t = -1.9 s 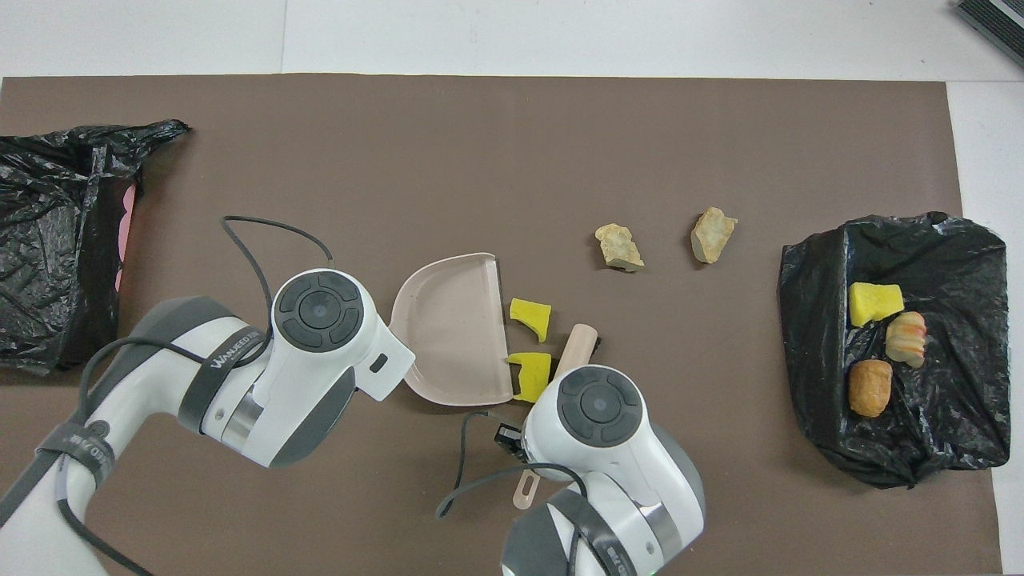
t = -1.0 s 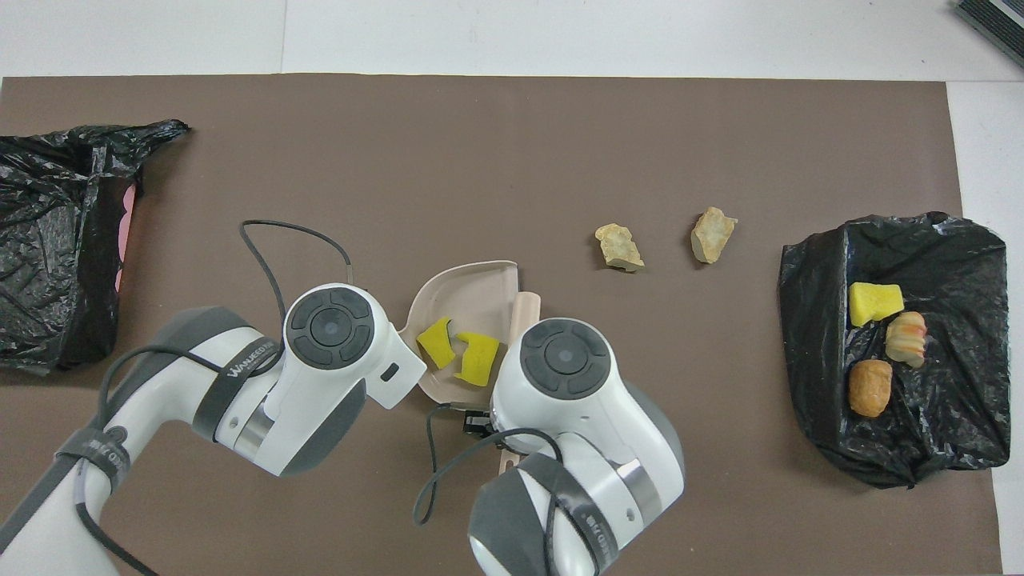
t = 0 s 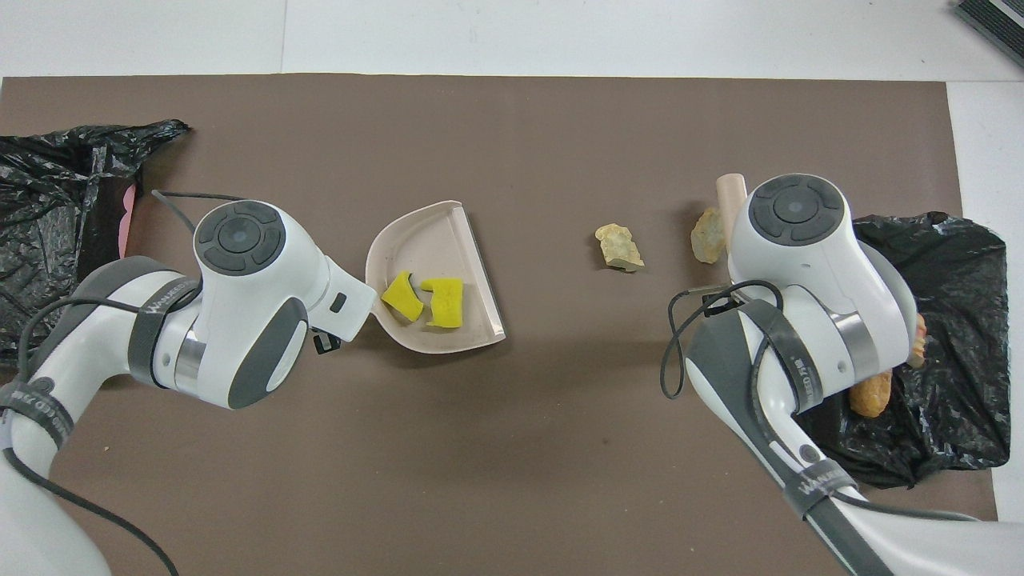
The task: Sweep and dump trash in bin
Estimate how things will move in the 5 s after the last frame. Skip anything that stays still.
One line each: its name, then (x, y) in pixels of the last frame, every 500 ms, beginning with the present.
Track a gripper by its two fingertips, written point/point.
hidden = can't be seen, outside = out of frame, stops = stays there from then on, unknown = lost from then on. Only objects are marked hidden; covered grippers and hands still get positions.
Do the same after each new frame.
beige dustpan: (424, 283) (443, 296) (446, 300) (446, 302) (446, 302) (441, 297) (401, 275) (327, 231) (214, 216) (103, 236) (8, 256)
beige hand brush: (741, 266) (749, 255) (691, 265) (584, 296) (507, 326) (521, 316) (515, 374) (470, 455) (459, 499) stops
small yellow sponge piece: (402, 296) (423, 311) (427, 316) (427, 318) (426, 318) (420, 314) (377, 291) (299, 249) (188, 235) (90, 248) hidden
larger yellow sponge piece: (443, 302) (463, 314) (464, 320) (464, 322) (453, 334) (448, 337) (406, 314) (328, 274) (215, 262) (102, 280) (3, 298)
jagged bread piece: (618, 246) (618, 246) (618, 246) (535, 248) (459, 283) (455, 279) (414, 256) (340, 210) (231, 195) (125, 212) (24, 229)
wedge-shaped bread piece: (712, 235) (713, 243) (663, 254) (553, 288) (487, 328) (487, 328) (445, 308) (371, 268) (258, 258) (145, 282) (42, 302)
robot's left gripper: (331, 321)/(325, 302) (353, 341)/(346, 323) (355, 343)/(348, 324) (355, 344)/(348, 326) (359, 343)/(353, 325) (358, 334)/(353, 316) (305, 301)/(302, 282) (223, 255)/(220, 235) (86, 245)/(85, 224) outside outside
robot's right gripper: (761, 316)/(742, 318) (775, 298)/(757, 301) (713, 309)/(696, 312) (608, 342)/(592, 346) (541, 377)/(525, 383) (558, 372)/(540, 377) (532, 434)/(513, 436) (473, 530)/(454, 531) (471, 565)/(453, 566) stops

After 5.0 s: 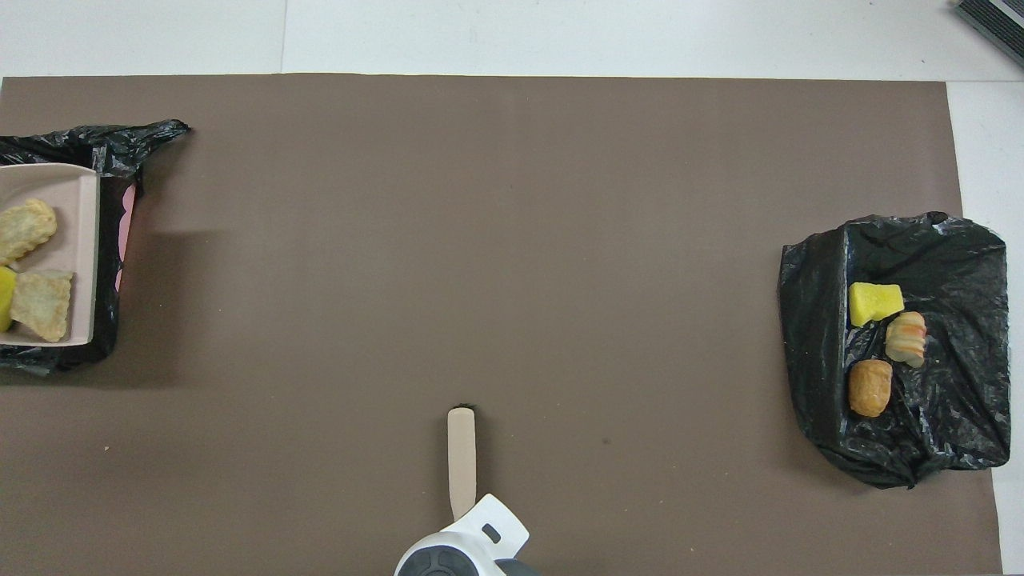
beige dustpan: (8, 256) hidden hidden hidden hidden (3, 216) (65, 222) (183, 221) (305, 219) (424, 224) (464, 236)
larger yellow sponge piece: (3, 298) hidden hidden (2, 259) hidden hidden hidden hidden hidden hidden hidden
jagged bread piece: (24, 229) hidden hidden (50, 243) (54, 240) (54, 240) hidden hidden hidden (54, 240) (54, 240)
robot's left gripper: outside outside outside outside outside outside outside (96, 286)/(85, 268) (264, 287)/(246, 276) (390, 309)/(370, 303) (459, 321)/(439, 318)
robot's right gripper: (473, 563)/(455, 563) (473, 532)/(434, 531) (531, 410)/(479, 396) (663, 322)/(600, 301) (802, 291)/(723, 274) (884, 307)/(797, 285) (915, 309)/(829, 282) (944, 316)/(854, 289) (932, 315)/(843, 289) stops

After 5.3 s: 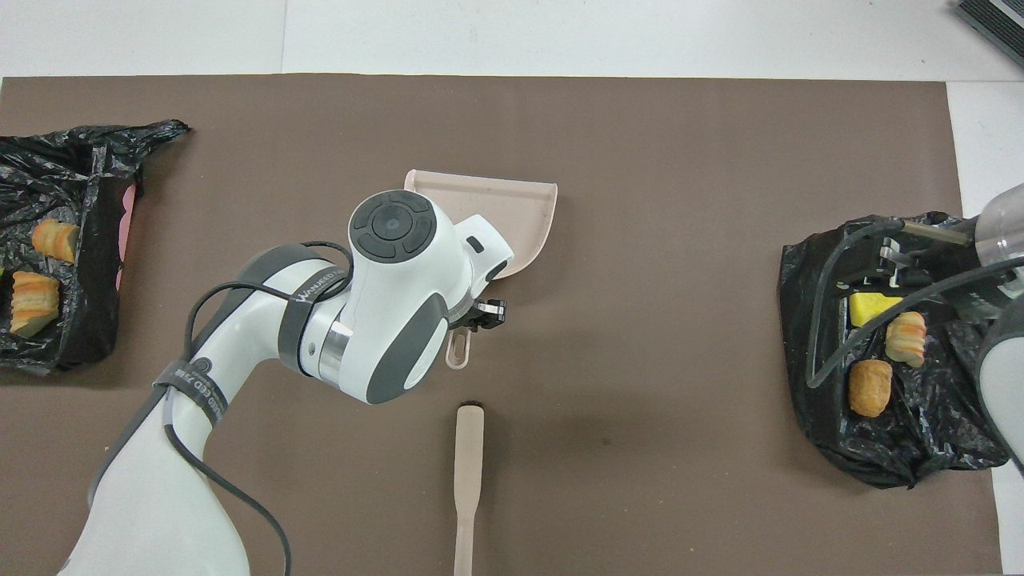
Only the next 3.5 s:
robot's left gripper: (472, 322)/(452, 320) (480, 321)/(456, 323) (445, 266)/(384, 280) (327, 210)/(264, 231) (214, 218)/(145, 228) (151, 243)/(69, 244) (121, 269)/(33, 265) (120, 273)/(30, 268)

